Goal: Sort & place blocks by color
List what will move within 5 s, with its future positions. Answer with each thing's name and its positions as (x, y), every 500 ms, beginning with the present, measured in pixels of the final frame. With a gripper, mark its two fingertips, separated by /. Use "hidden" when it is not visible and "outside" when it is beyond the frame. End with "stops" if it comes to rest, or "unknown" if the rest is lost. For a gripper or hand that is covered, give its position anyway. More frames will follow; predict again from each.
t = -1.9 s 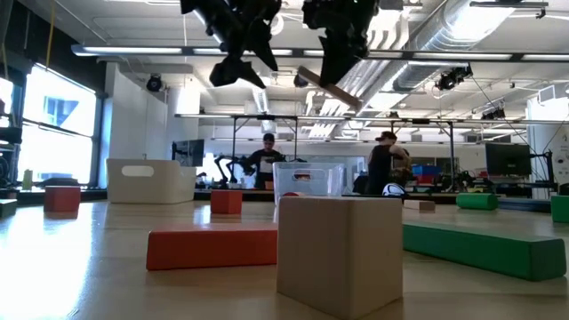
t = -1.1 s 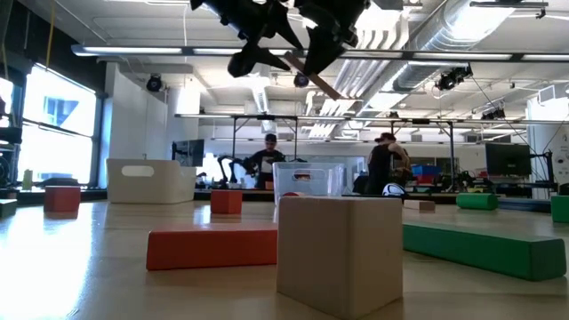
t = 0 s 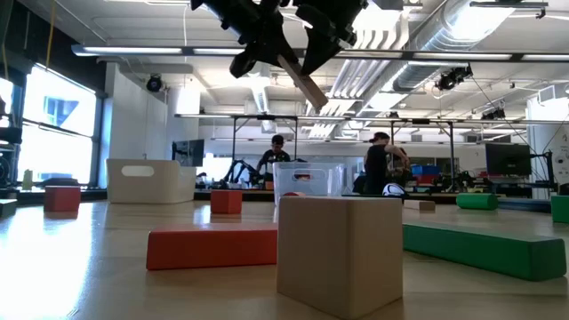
flat natural wood block: (302, 82) (282, 97) (221, 119) (200, 131) (178, 144) (164, 151) hidden hidden hidden hidden hidden
robot's left gripper: (294, 66)/(296, 62) (275, 83)/(278, 81) (223, 105)/(225, 106) (198, 107)/(199, 108) (174, 130)/(175, 132) (173, 134)/(174, 138) (172, 128)/(174, 134) (191, 113)/(196, 115) (204, 109)/(209, 106) (206, 107)/(210, 104) (206, 106)/(213, 100)
robot's right gripper: (305, 74)/(306, 74) (308, 78)/(312, 78) (321, 92)/(326, 90) (336, 100)/(341, 98) (334, 102)/(339, 101) (332, 102)/(337, 101) (320, 97)/(324, 99) (316, 92)/(319, 96) (301, 72)/(299, 76) (291, 87)/(283, 89) (290, 129)/(278, 127)

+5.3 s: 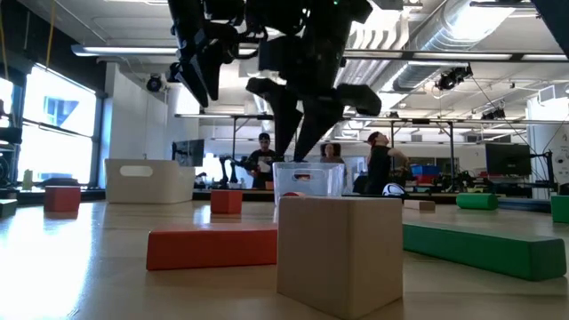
red cylinder block: (295, 204) (294, 204) (292, 204) (287, 204) (295, 187) (300, 148) (303, 143) (305, 142) (308, 153) (312, 179) (311, 195)
robot's left gripper: (206, 106)/(214, 100) (206, 106)/(215, 100) (207, 106)/(215, 100) (207, 106)/(215, 100) (203, 108)/(211, 106) (203, 110)/(209, 108) (208, 108)/(212, 104) (187, 107)/(193, 100) (135, 118)/(133, 111) (79, 116)/(66, 108) (40, 123)/(6, 113)
robot's right gripper: (297, 161)/(282, 157) (303, 180)/(285, 175) (304, 205)/(286, 200) (296, 214)/(285, 210) (294, 192)/(287, 188) (293, 147)/(292, 145) (298, 133)/(300, 131) (297, 137)/(300, 136) (301, 152)/(303, 152) (303, 155)/(309, 155) (299, 141)/(306, 142)

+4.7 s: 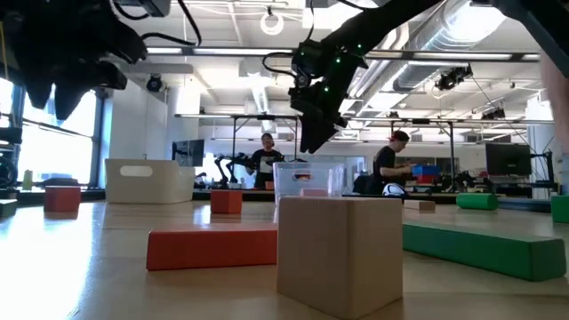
flat green block: (3, 209) (3, 209) (3, 209) (3, 209) (5, 205) (14, 184) (43, 155) (149, 95) (255, 36) (271, 14) (272, 10)
robot's left gripper: (58, 117)/(34, 108) (37, 136)/outside (28, 159)/outside (9, 193)/outside (11, 213)/outside outside (44, 158)/(30, 154) (168, 97)/(165, 89) (261, 41)/(261, 33) (274, 21)/(275, 13) (276, 17)/(276, 10)
robot's right gripper: (302, 151)/(310, 151) (294, 135)/(302, 138) (289, 132)/(297, 135) (288, 132)/(297, 135) (288, 132)/(297, 135) (287, 131)/(295, 135) (281, 106)/(286, 115) (285, 52)/(284, 69) (291, 23)/(285, 40) (282, 31)/(279, 47) (277, 10)/(271, 34)

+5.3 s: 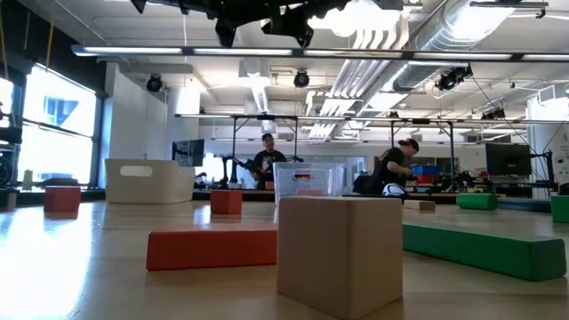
flat green block: (274, 6) (274, 6) (278, 8) (314, 26) (389, 26) (503, 12) hidden hidden hidden hidden hidden
robot's left gripper: (278, 8)/(278, 1) (279, 5)/outside (278, 13)/outside (277, 16)/outside (276, 20)/(277, 1) (274, 24)/(276, 0) (273, 9)/outside outside outside outside outside
robot's right gripper: (268, 6)/(264, 30) (265, 18)/(265, 30) (267, 21)/(267, 30) (318, 54)/(319, 62) (398, 53)/(396, 61) (520, 11)/(509, 24) outside outside outside stops

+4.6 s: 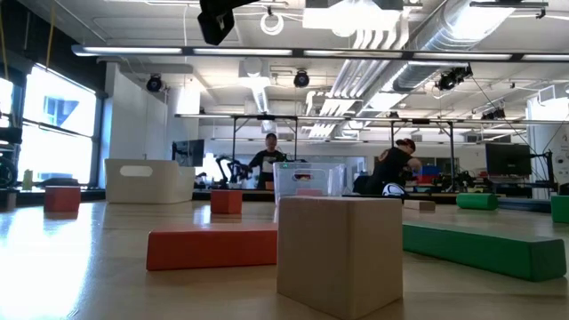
red cube block: (226, 202) (226, 202) (226, 202) (226, 202) (226, 202) (226, 202) (226, 202) (225, 201) (232, 193) (244, 176) (264, 148)
robot's left gripper: outside (271, 0)/outside (256, 46)/(261, 27) (230, 90)/(236, 78) (220, 117)/(234, 105) (217, 155)/(234, 146) (221, 180)/(241, 173) (215, 210)/(235, 209) (224, 210)/(233, 211) (257, 175)/(263, 172) (290, 133)/(296, 127)
robot's right gripper: outside outside outside outside/(459, 10) (397, 47)/(404, 50) (374, 61)/(383, 64) (373, 65)/(382, 68) (373, 65)/(381, 67) (360, 60)/(370, 65) (354, 60)/(367, 64) (345, 64)/(359, 67)

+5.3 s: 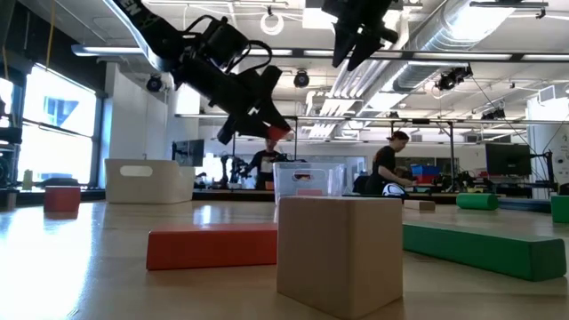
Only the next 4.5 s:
red cube block: (276, 132) (279, 144) (281, 156) (283, 165) (286, 178) (291, 195) stops
robot's left gripper: (281, 137)/(288, 131) (280, 128)/(287, 122) (286, 149)/(292, 145) (287, 167)/(294, 163) (284, 167)/(296, 159) (272, 126)/(283, 115) (245, 100)/(255, 87) (237, 97)/(246, 83) (231, 102)/(241, 90) (226, 105)/(237, 96)
robot's right gripper: (335, 67)/(348, 70) (336, 75)/(350, 78) (337, 76)/(351, 80) (335, 76)/(349, 80) (329, 69)/(342, 77) (324, 60)/(338, 71) (325, 93)/(339, 102) (330, 146)/(345, 151) (340, 192)/(354, 190) (348, 220)/(360, 215)

